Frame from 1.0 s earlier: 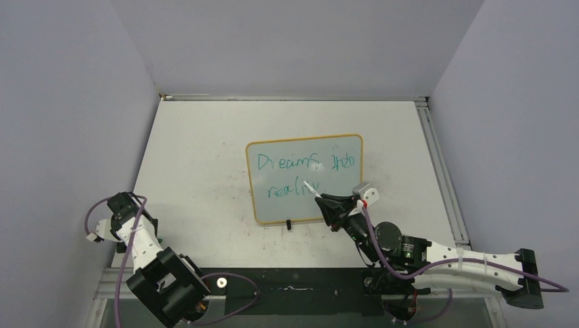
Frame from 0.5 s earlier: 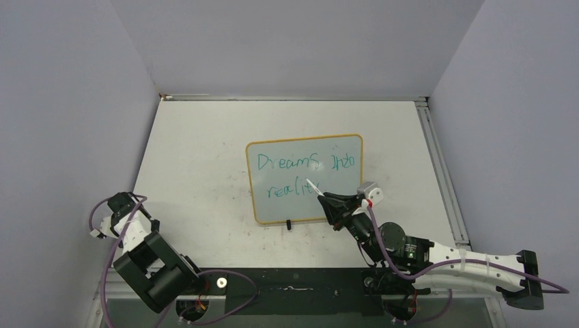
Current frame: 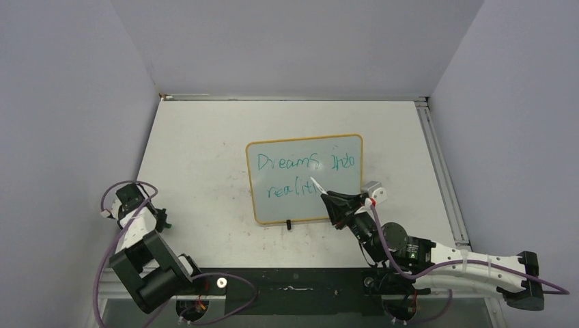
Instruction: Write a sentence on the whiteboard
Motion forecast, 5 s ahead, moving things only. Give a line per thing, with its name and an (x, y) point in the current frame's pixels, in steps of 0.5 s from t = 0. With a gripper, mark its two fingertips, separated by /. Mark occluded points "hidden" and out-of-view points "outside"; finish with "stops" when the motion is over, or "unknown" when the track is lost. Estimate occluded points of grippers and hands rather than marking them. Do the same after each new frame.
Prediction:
white marker pen: (324, 192) (317, 194) (314, 193) (312, 206) (317, 231) (318, 235) (317, 235) stops
green marker cap: (167, 225) hidden (254, 214) (282, 232) (295, 239) (298, 242) stops
robot's left gripper: (163, 225)/(163, 223) (205, 197)/(207, 195) (242, 202)/(244, 202) (284, 232)/(285, 234) (296, 237)/(298, 239) (298, 240)/(299, 242) stops
robot's right gripper: (322, 194)/(326, 192) (317, 197)/(320, 194) (306, 201)/(309, 198) (310, 208)/(312, 206) (316, 231)/(318, 229) (316, 234)/(318, 232) (315, 232)/(317, 231) (314, 231)/(316, 229) (313, 233)/(315, 231) stops

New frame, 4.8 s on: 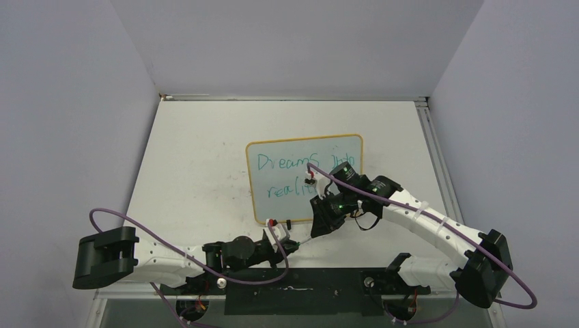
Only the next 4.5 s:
white marker pen: (313, 236) (312, 237) (312, 241) (312, 244) (311, 244) (309, 244) (307, 232) (306, 231) (308, 242) (309, 249)
green marker cap: (297, 245) (297, 246) hidden hidden hidden hidden hidden hidden hidden (292, 256)
robot's left gripper: (297, 244)/(298, 246) (298, 245)/(299, 247) (303, 245)/(304, 247) (309, 245)/(310, 247) (312, 243)/(313, 245) (311, 243)/(312, 245) (309, 235)/(311, 236) (294, 235)/(301, 245) (277, 171)/(299, 183) (201, 147)/(228, 143)
robot's right gripper: (312, 236)/(314, 234) (312, 236)/(314, 235) (312, 240)/(314, 238) (313, 242)/(315, 240) (313, 242)/(316, 240) (311, 242)/(314, 239) (307, 222)/(326, 211) (327, 181)/(356, 175) (358, 153)/(389, 153) (380, 145)/(412, 151)

